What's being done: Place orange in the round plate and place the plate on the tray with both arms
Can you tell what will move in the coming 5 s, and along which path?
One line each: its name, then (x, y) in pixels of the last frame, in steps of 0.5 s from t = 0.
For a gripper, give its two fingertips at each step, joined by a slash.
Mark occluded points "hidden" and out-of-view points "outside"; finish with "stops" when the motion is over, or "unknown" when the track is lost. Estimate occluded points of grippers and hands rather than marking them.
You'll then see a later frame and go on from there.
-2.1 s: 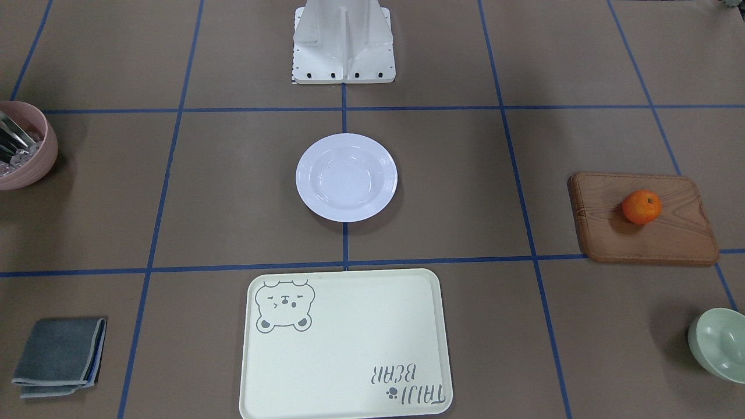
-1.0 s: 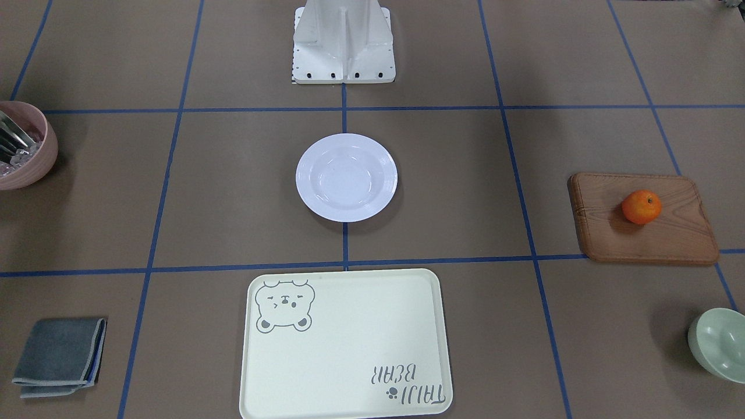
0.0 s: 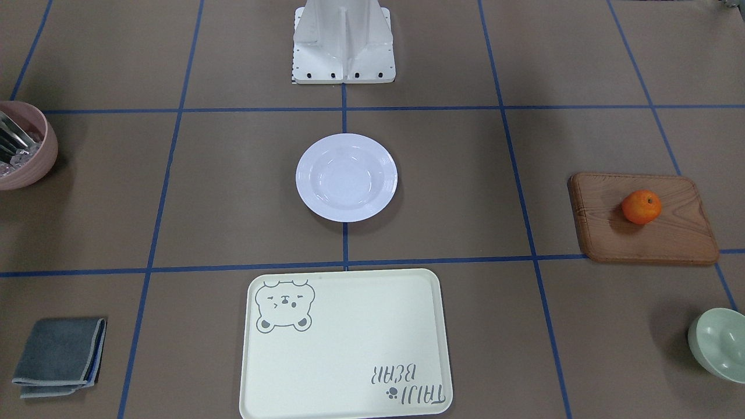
orange: (641, 207) (641, 207) (641, 207) (641, 207) (641, 207) (638, 207) (615, 204) (532, 193) (450, 182) (387, 173) (352, 170)
robot's left gripper: outside (734, 160)/(689, 156) (696, 195)/(654, 192) (679, 205)/(638, 203) (664, 206)/(624, 203) (659, 208)/(623, 205) (644, 206)/(613, 203) (600, 203)/(568, 203) (476, 183)/(444, 186) (381, 164)/(350, 166) (367, 171)/(337, 173)

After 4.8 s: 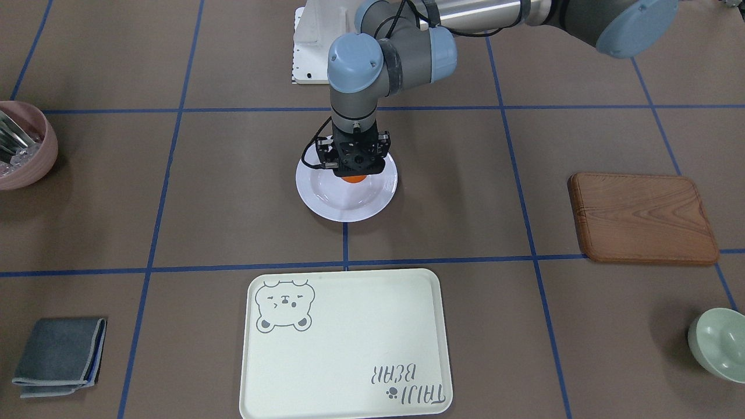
robot's left gripper: (369, 165)/(339, 168) (365, 173)/(335, 175) (364, 173)/(334, 175) (368, 173)/(330, 174) (422, 173)/(382, 173) (517, 178)/(474, 176) (578, 185)/(533, 181) (581, 186)/(537, 182) stops
robot's right gripper: outside outside outside outside (33, 172)/outside (157, 171)/(116, 185) (281, 151)/(246, 162) (308, 158)/(278, 168) (313, 167)/(286, 175) (318, 170)/(292, 177) (320, 167)/(297, 175)

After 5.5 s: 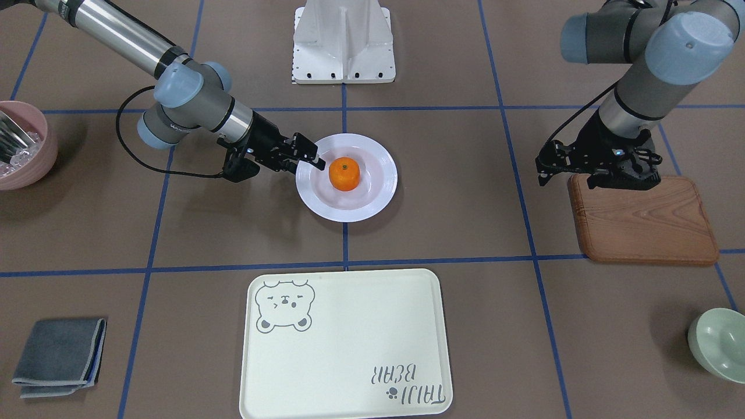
orange: (345, 173) (350, 173) (353, 172) (355, 171) (359, 171) (370, 179) (372, 209) (367, 259) (365, 294) (365, 319) (364, 344)
white round plate: (347, 177) (352, 177) (355, 176) (357, 174) (358, 174) (358, 176) (355, 201) (352, 248) (351, 281) (351, 305) (352, 330)
robot's left gripper: (588, 185)/(543, 182) (591, 185)/(546, 182) (592, 185)/(547, 182) (592, 184)/(547, 181) (592, 184)/(546, 180) (592, 181)/(546, 178) (592, 178)/(546, 175) (598, 171)/(551, 168) (601, 165)/(553, 163) stops
robot's right gripper: (322, 167)/(302, 173) (321, 167)/(309, 171) (320, 166)/(316, 168) (322, 161)/(320, 162) (323, 155)/(322, 156) (322, 153)/(321, 154) (321, 165)/(320, 165) (328, 210)/(327, 210) (321, 256)/(320, 256) (328, 281)/(327, 280) (332, 287)/(331, 287)

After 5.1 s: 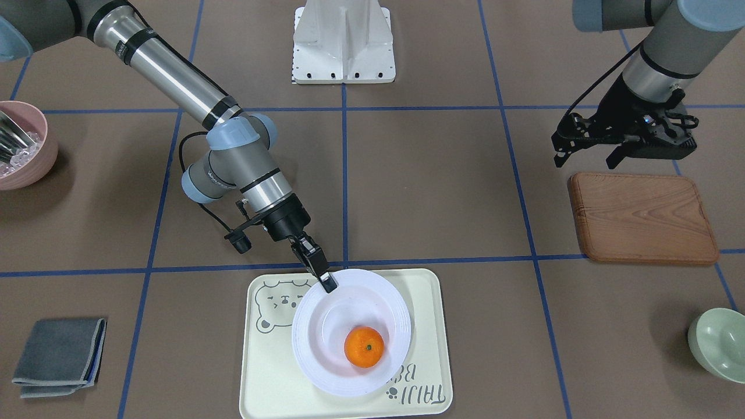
robot's left gripper: (607, 166)/(559, 164) (607, 166)/(559, 163) (609, 166)/(560, 164) (624, 170)/(574, 167) (659, 171)/(607, 166) (688, 169)/(634, 162) outside/(690, 152) outside/(720, 141) outside/(738, 146) outside/(731, 143) outside/(729, 143)
robot's right gripper: (332, 288)/(332, 287) (334, 286)/(326, 283) (321, 243)/(310, 242) (287, 219)/(268, 226) (216, 256)/(181, 268) (91, 274)/(45, 289) outside outside outside outside outside

